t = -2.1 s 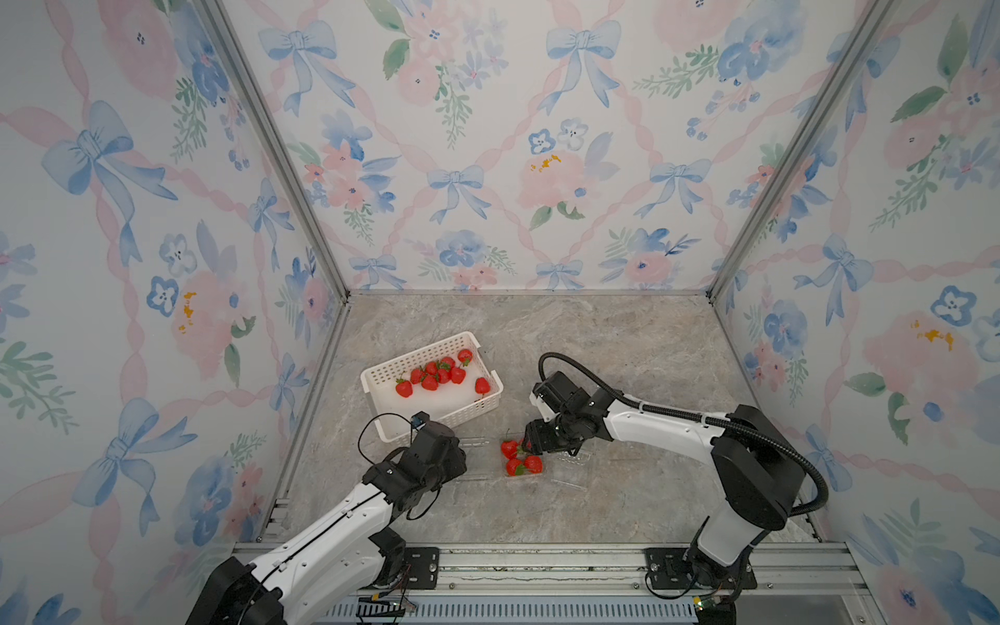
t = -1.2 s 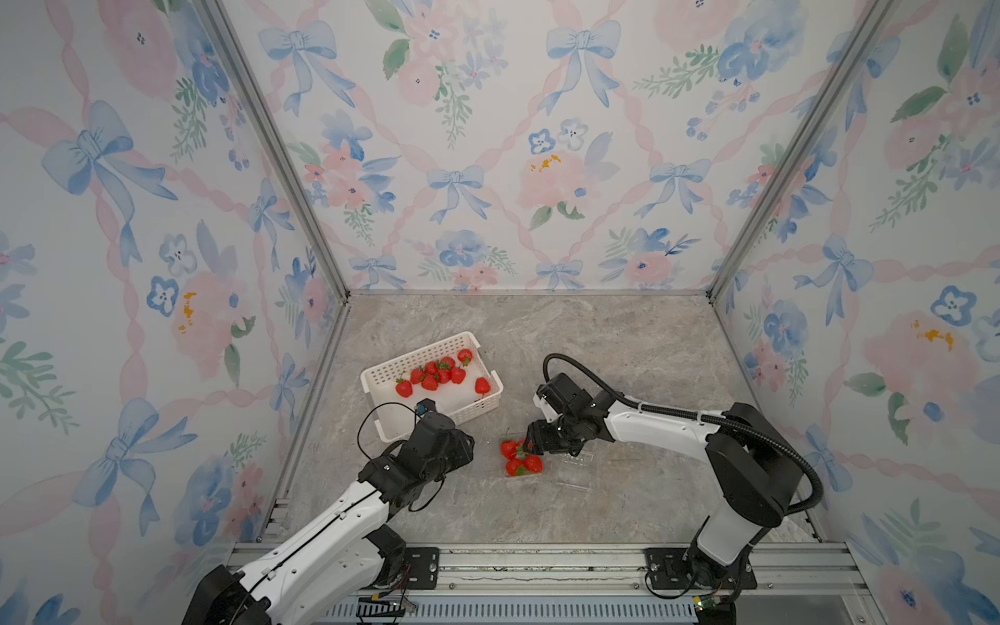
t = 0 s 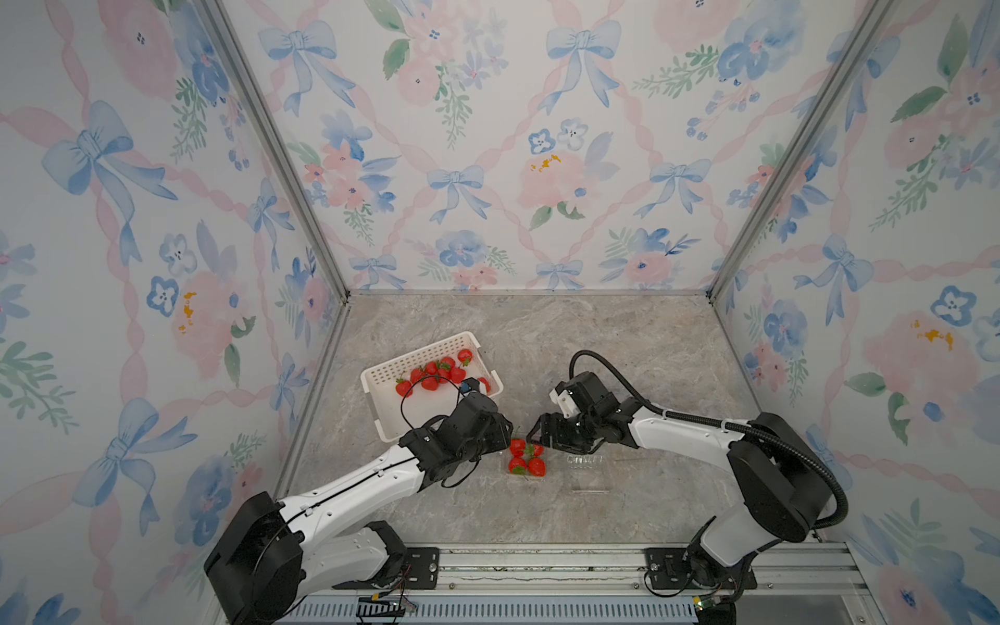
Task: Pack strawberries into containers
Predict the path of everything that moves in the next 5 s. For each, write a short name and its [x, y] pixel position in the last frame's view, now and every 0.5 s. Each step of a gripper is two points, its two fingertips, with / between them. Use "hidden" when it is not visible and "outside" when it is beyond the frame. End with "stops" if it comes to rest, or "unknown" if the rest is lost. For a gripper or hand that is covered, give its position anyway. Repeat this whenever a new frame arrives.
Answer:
robot's left gripper: [497, 430]/[512, 426] [504, 425]/[518, 421] [508, 431]/[522, 427] [515, 434]/[529, 431] [520, 437]/[534, 435] [525, 446]/[539, 444] [526, 455]/[540, 454] stops
robot's right gripper: [528, 438]/[553, 445] [528, 437]/[553, 446] [530, 429]/[552, 444] [531, 427]/[552, 443] [538, 422]/[558, 443] [536, 418]/[554, 440] [540, 430]/[561, 450] [535, 439]/[555, 455] [541, 446]/[557, 457] stops

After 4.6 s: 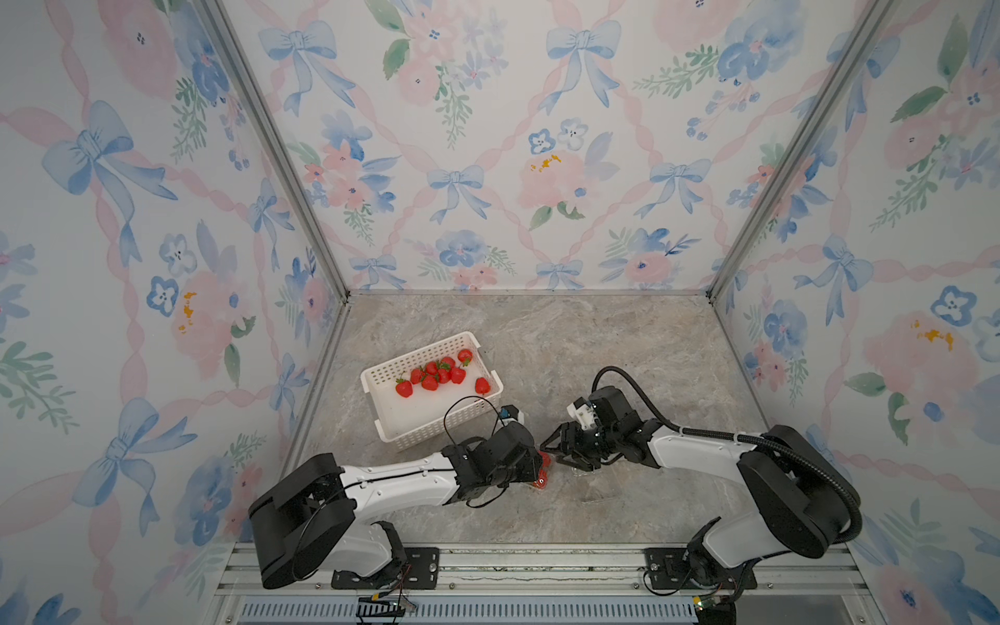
clear plastic clamshell container: [591, 470] [591, 470] [591, 470] [591, 470] [591, 470] [591, 470] [591, 470] [591, 470] [590, 469] [585, 454] [576, 421]
white plastic basket: [431, 384] [431, 384] [431, 384] [431, 384] [431, 384] [431, 384] [431, 384] [431, 384] [432, 387] [435, 394] [440, 405]
robot's left gripper: [530, 461]/[542, 460] [530, 462]/[541, 461] [530, 462]/[541, 461] [527, 460]/[538, 458] [519, 453]/[535, 451] [506, 442]/[525, 438] [463, 408]/[482, 399] [443, 384]/[458, 377] [433, 407]/[445, 403] [437, 425]/[445, 422] [454, 429]/[463, 425]
robot's right gripper: [541, 449]/[556, 460] [540, 452]/[553, 461] [543, 455]/[548, 459] [534, 450]/[546, 459] [532, 445]/[549, 457] [531, 443]/[552, 451] [553, 437]/[577, 439] [567, 445]/[586, 446] [571, 445]/[589, 446] [561, 428]/[578, 428] [550, 390]/[565, 392]

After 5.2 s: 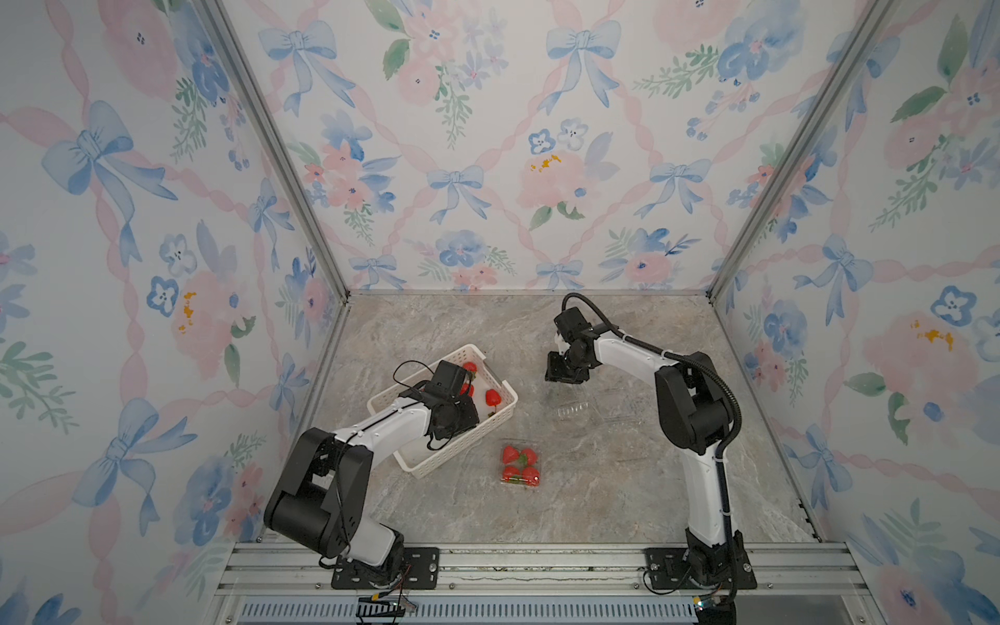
robot's left gripper: [464, 425]/[474, 421] [464, 400]/[478, 394] [477, 399]/[492, 394] [484, 402]/[501, 399] [483, 401]/[497, 398] [479, 390]/[493, 387] [490, 382]/[505, 379] [532, 389]/[547, 388] [555, 398]/[570, 399] [562, 416]/[576, 416] [558, 420]/[578, 420]
robot's right gripper: [547, 378]/[561, 379] [546, 376]/[566, 378] [568, 374]/[591, 375] [576, 402]/[598, 403] [579, 411]/[601, 412] [578, 411]/[600, 412] [581, 416]/[602, 417] [567, 413]/[588, 417] [587, 404]/[612, 413] [607, 409]/[632, 420] [605, 411]/[630, 423]

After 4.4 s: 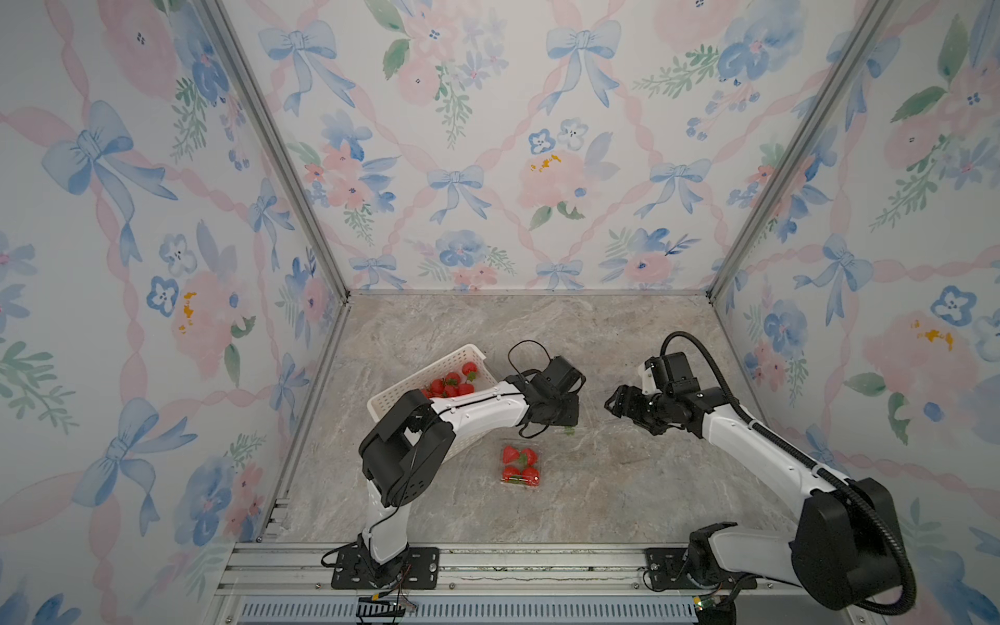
robot's left gripper: [562, 414]/[577, 415] [558, 420]/[578, 420] [544, 395]/[567, 394] [452, 397]/[472, 388] [458, 393]/[474, 386] [460, 393]/[476, 386] [463, 391]/[476, 386] [469, 381]/[482, 376] [545, 391]/[560, 390] [565, 417]/[579, 417] [562, 423]/[577, 425]
robot's right gripper: [607, 405]/[632, 417] [605, 411]/[630, 423] [594, 412]/[619, 421] [550, 394]/[574, 394] [542, 392]/[565, 392] [544, 390]/[568, 390] [546, 389]/[569, 390] [555, 391]/[577, 393] [590, 397]/[614, 403] [598, 412]/[622, 418] [598, 413]/[622, 420]

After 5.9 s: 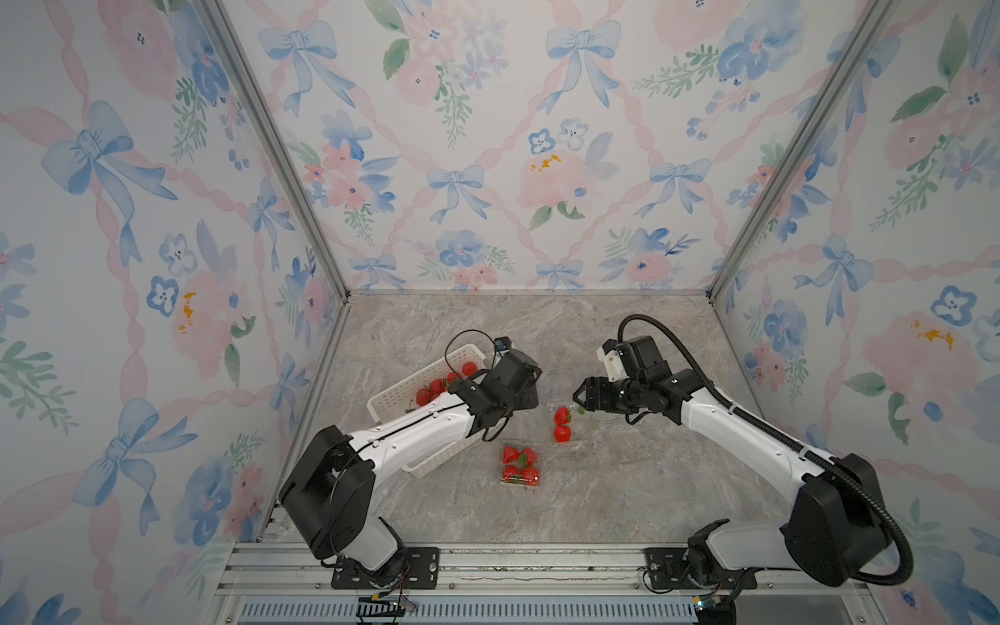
robot's left gripper: [511, 390]/[533, 386] [439, 397]/[458, 388] [426, 409]/[443, 399] [427, 410]/[445, 401] [430, 407]/[443, 400] [453, 399]/[467, 393] [543, 398]/[558, 397] [564, 424]/[579, 425] [565, 420]/[585, 421] [548, 409]/[569, 409] [435, 413]/[455, 402]
robot's right gripper: [574, 397]/[598, 400] [541, 398]/[564, 397] [535, 399]/[558, 398] [535, 399]/[558, 399] [535, 399]/[557, 399] [554, 397]/[577, 399] [590, 404]/[615, 410] [598, 415]/[623, 422] [597, 414]/[621, 421] [579, 403]/[603, 407] [538, 409]/[562, 408]

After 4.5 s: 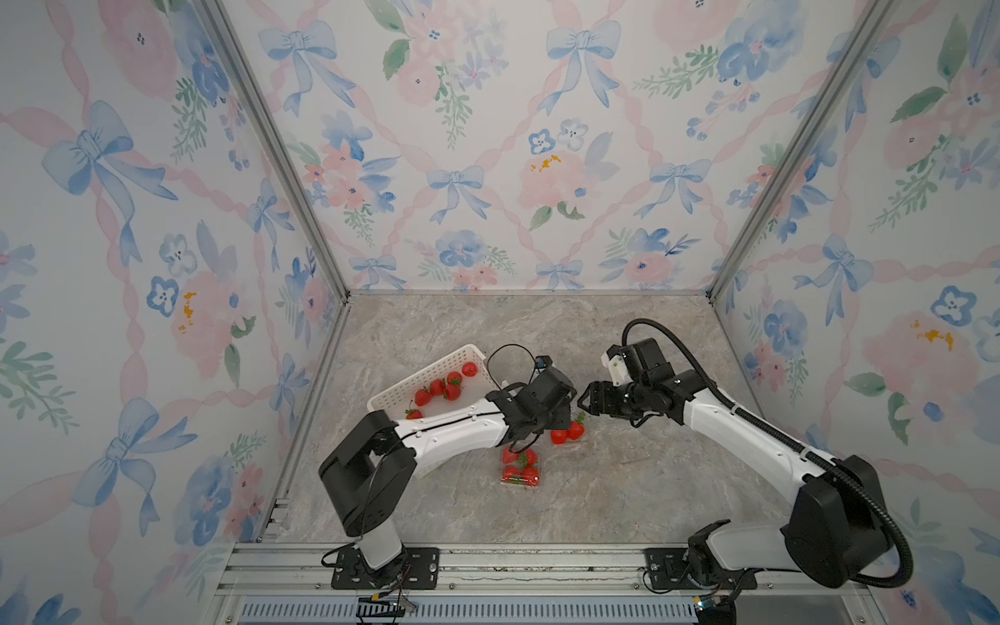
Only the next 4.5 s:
robot's left gripper: [548, 409]/[569, 409] [435, 413]/[455, 402] [406, 425]/[424, 411] [406, 427]/[424, 415] [410, 426]/[422, 418] [429, 413]/[442, 405] [519, 391]/[534, 389] [569, 412]/[584, 413] [580, 424]/[596, 426] [578, 432]/[593, 434]
robot's right gripper: [579, 403]/[603, 407] [538, 409]/[562, 408] [532, 408]/[555, 407] [531, 409]/[554, 408] [531, 408]/[555, 408] [546, 402]/[569, 403] [587, 398]/[611, 404] [598, 412]/[622, 419] stops

